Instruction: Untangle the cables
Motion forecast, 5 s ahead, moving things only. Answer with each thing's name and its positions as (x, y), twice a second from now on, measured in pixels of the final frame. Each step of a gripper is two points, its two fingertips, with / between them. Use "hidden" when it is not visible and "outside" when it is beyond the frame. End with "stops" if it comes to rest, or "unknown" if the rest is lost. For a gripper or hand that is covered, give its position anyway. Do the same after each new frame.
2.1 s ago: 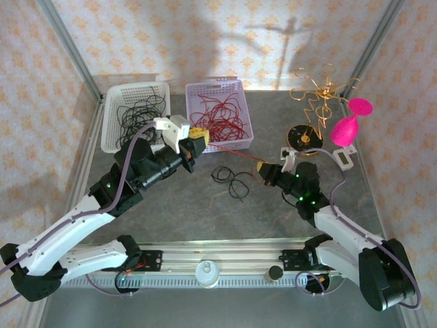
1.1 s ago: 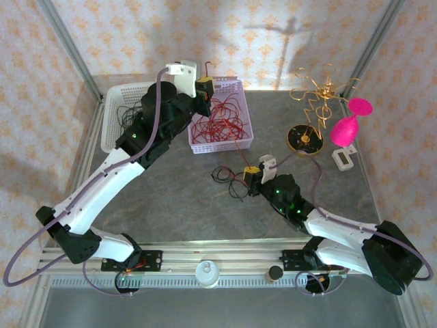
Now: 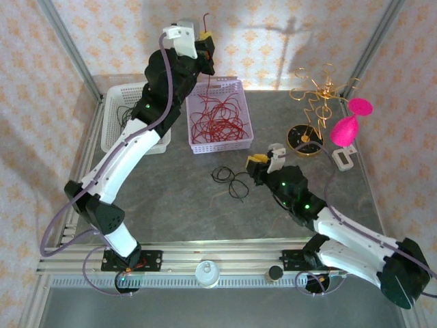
red cable: (208, 83) (208, 72) (218, 104) (218, 112) (218, 118) stops
black cable: (236, 184) (236, 184) (236, 184) (236, 184) (236, 184) (236, 184) (236, 184) (238, 184) (236, 179) (240, 165) (236, 172)
robot's left gripper: (207, 33)/(207, 33) (204, 20)/(205, 20) (223, 85)/(223, 85) (216, 111)/(221, 111) (207, 112)/(215, 111) (195, 150)/(205, 151) (187, 175)/(196, 175) (187, 175)/(195, 175) (188, 177)/(196, 177) (199, 168)/(207, 170) (222, 150)/(230, 158)
robot's right gripper: (249, 157)/(255, 156) (263, 168)/(268, 167) (260, 174)/(266, 173) (260, 178)/(266, 178) (258, 173)/(266, 174) (254, 169)/(265, 170) (251, 176)/(259, 177) (254, 176)/(258, 176) (253, 173)/(253, 173) (253, 158)/(253, 158) (247, 155)/(247, 155)

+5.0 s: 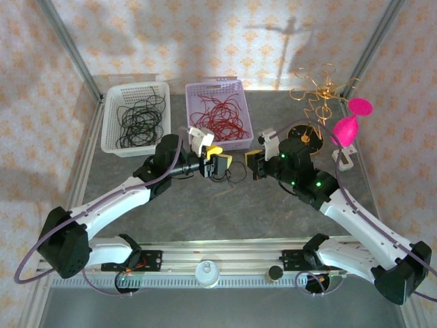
black cable: (236, 172) (235, 182) (234, 182) (234, 178) (234, 173) (234, 170) (234, 167) (232, 162) (213, 151) (196, 143) (175, 111)
robot's left gripper: (222, 150)/(231, 158) (225, 150)/(234, 159) (209, 163)/(219, 171) (200, 166)/(210, 172) (198, 166)/(208, 171) (209, 169)/(216, 169) (220, 176)/(225, 172) (232, 167)/(232, 167) (198, 135)/(198, 135) (176, 111)/(176, 111) (167, 85)/(167, 85)
robot's right gripper: (247, 155)/(247, 155) (243, 159)/(243, 159) (237, 184)/(242, 182) (227, 191)/(232, 190) (230, 184)/(230, 184) (233, 166)/(233, 166) (232, 167)/(232, 167) (233, 168)/(233, 168) (240, 175)/(240, 175) (231, 185)/(231, 185) (217, 173)/(219, 172)

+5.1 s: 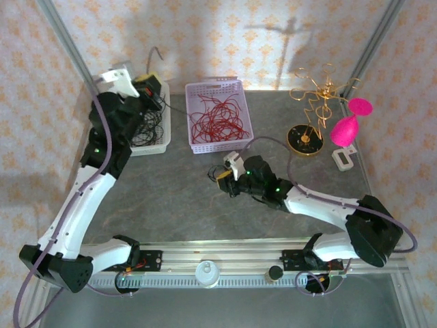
black cable: (170, 104) (136, 75) (135, 102) (141, 120) stops
black cable: (219, 174) (219, 174) (219, 174) (219, 174) (219, 174) (219, 173) (216, 170) (219, 167) stops
robot's left gripper: (155, 74)/(155, 74) (117, 47)/(118, 47) (114, 78)/(114, 78) (135, 118)/(141, 116) (123, 111)/(136, 108) (132, 140)/(143, 136) (182, 168)/(192, 168) (200, 177)/(208, 176) (198, 173)/(205, 172) (193, 178)/(201, 177) (197, 177)/(205, 177)
robot's right gripper: (218, 179)/(220, 177) (229, 187)/(234, 184) (230, 179)/(236, 175) (244, 174)/(250, 172) (236, 173)/(242, 171) (227, 170)/(234, 170) (227, 172)/(227, 172) (234, 172)/(235, 172) (229, 164)/(235, 164) (228, 161)/(228, 161) (232, 159)/(232, 159)

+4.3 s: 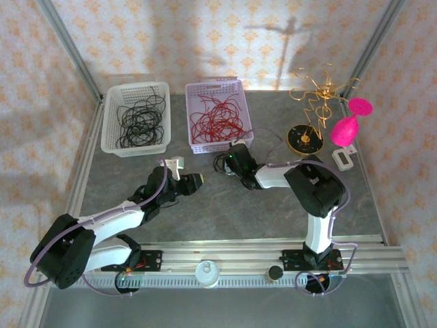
black cable: (223, 163) (221, 164) (219, 165) (217, 165) (215, 162) (213, 158) (211, 160) (210, 163) (210, 171) (212, 175) (212, 170)
robot's left gripper: (194, 177)/(202, 176) (194, 178)/(202, 178) (207, 173)/(213, 174) (208, 167)/(212, 168) (206, 163)/(206, 163) (203, 159)/(203, 159) (198, 161)/(198, 161) (195, 166)/(195, 166) (196, 173)/(196, 173) (202, 169)/(203, 169) (204, 166)/(204, 166)
robot's right gripper: (226, 161)/(230, 160) (233, 161)/(233, 161) (228, 163)/(228, 163) (225, 164)/(225, 164) (228, 163)/(228, 163) (226, 160)/(230, 158) (234, 148)/(239, 147) (245, 144)/(245, 144) (275, 136)/(286, 137) (227, 168)/(233, 163) (211, 172)/(219, 168)

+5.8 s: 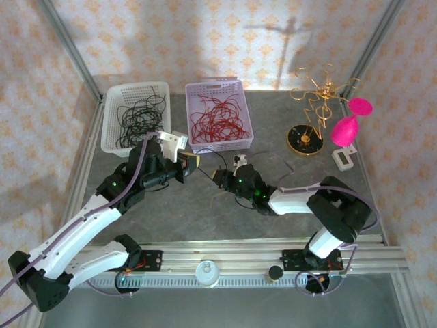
black cable: (208, 162) (188, 137) (162, 117) (156, 119) (150, 122) (145, 124) stops
robot's left gripper: (198, 157)/(198, 157) (178, 134)/(178, 134) (155, 115)/(155, 115) (126, 100)/(126, 100) (130, 110)/(130, 110) (133, 130)/(142, 126) (137, 135)/(151, 130) (141, 151)/(154, 147) (139, 155)/(157, 150) (123, 163)/(147, 159) (128, 153)/(152, 151)
robot's right gripper: (214, 174)/(216, 175) (222, 184)/(223, 185) (235, 175)/(237, 176) (264, 164)/(268, 165) (274, 166)/(279, 167) (294, 152)/(303, 155) (311, 156)/(324, 161) (312, 156)/(327, 162) (300, 150)/(318, 155) (298, 147)/(320, 153) (298, 147)/(320, 153)

